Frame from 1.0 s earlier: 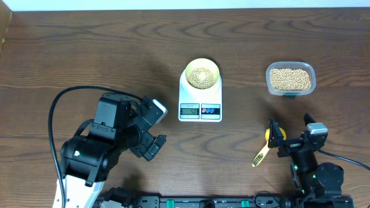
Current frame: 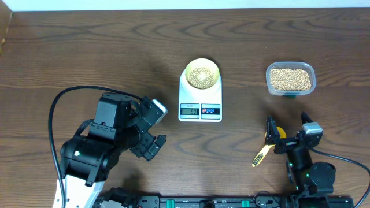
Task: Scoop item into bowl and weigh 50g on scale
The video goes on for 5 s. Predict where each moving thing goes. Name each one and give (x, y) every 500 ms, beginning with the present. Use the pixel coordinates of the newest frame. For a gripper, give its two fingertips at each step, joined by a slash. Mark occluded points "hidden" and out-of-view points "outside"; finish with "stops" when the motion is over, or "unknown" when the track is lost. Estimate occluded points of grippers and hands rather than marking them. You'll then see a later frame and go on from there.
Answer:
robot's left gripper: (140, 115)/(163, 137) (140, 115)/(163, 137) (140, 115)/(163, 137) (140, 115)/(163, 137) (140, 116)/(163, 138) (139, 120)/(162, 142) (139, 118)/(163, 139) (127, 129)/(156, 144) (124, 117)/(153, 126) (116, 115)/(146, 119) (112, 117)/(142, 118)

